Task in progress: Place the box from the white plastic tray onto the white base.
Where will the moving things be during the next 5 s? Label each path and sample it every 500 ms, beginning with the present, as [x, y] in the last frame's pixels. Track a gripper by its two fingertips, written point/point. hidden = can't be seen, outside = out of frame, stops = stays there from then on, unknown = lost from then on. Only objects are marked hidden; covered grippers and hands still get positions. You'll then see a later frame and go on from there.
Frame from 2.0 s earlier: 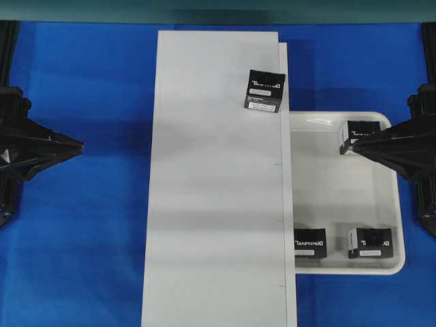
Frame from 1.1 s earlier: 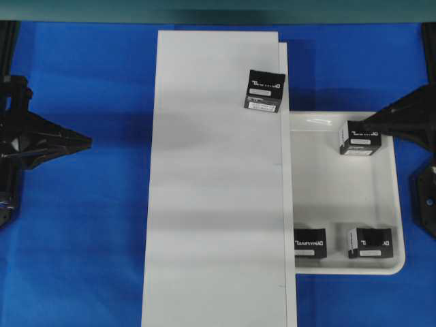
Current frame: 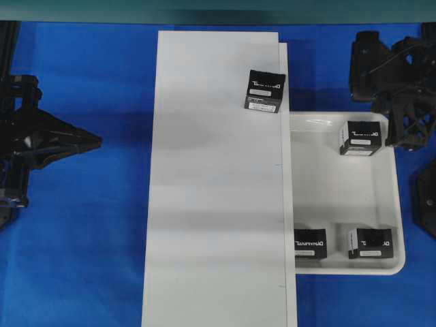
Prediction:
small black box with white labels: [360, 138] [360, 138] [360, 138] [360, 138] [360, 138] [363, 140] [368, 124] [355, 121] [323, 122] [284, 132] [271, 139]
robot's left gripper: [83, 128]/[83, 128] [76, 128]/[76, 128] [76, 128]/[76, 128] [75, 131]/[75, 131] [83, 135]/[83, 135] [83, 135]/[83, 135] [83, 132]/[83, 132] stops
robot's right gripper: [371, 116]/[371, 114] [366, 146]/[367, 102] [366, 155]/[366, 111] [358, 159]/[359, 116] [356, 161]/[357, 121] [361, 157]/[362, 132] [371, 139]/[375, 112] [358, 137]/[361, 107] [321, 140]/[323, 109] [281, 151]/[281, 120] [261, 162]/[260, 132]

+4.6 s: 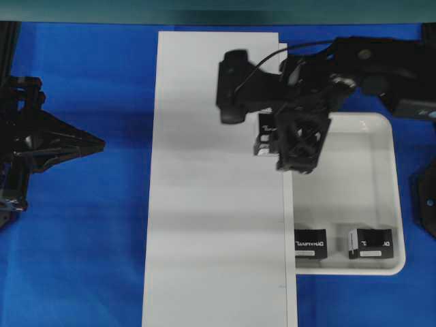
small black box with white labels: [276, 134] [270, 140] [265, 145] stops
robot's left gripper: [85, 130]/[85, 130] [85, 132]/[85, 132] [85, 133]/[85, 133] [85, 133]/[85, 133] [85, 133]/[85, 133] [85, 133]/[85, 133] [85, 133]/[85, 133] [86, 134]/[86, 134] [92, 140]/[92, 140] [92, 145]/[92, 145] [101, 145]/[101, 145]
robot's right gripper: [273, 153]/[273, 123] [259, 162]/[259, 133] [260, 163]/[260, 135] [262, 161]/[262, 133] [263, 163]/[263, 135] [263, 163]/[264, 135] [265, 173]/[265, 127] [263, 170]/[263, 124] [273, 147]/[276, 93] [299, 145]/[303, 86] [352, 148]/[354, 87]

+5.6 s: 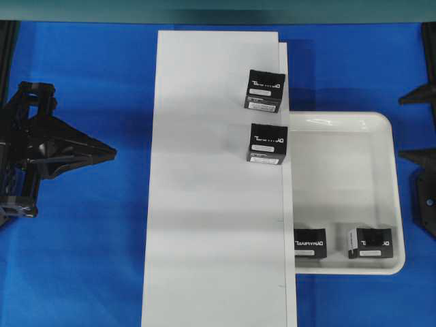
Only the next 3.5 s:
robot's left gripper: [101, 141]/[101, 141] [98, 144]/[98, 144] [83, 140]/[83, 140] [72, 135]/[72, 135] [69, 131]/[69, 131] [67, 129]/[67, 129] [68, 131]/[68, 131] [71, 133]/[71, 133]
robot's right gripper: [403, 162]/[402, 100] [411, 176]/[404, 113] [420, 170]/[413, 104] [421, 170]/[414, 105] [422, 174]/[415, 110] [419, 175]/[412, 112] stops

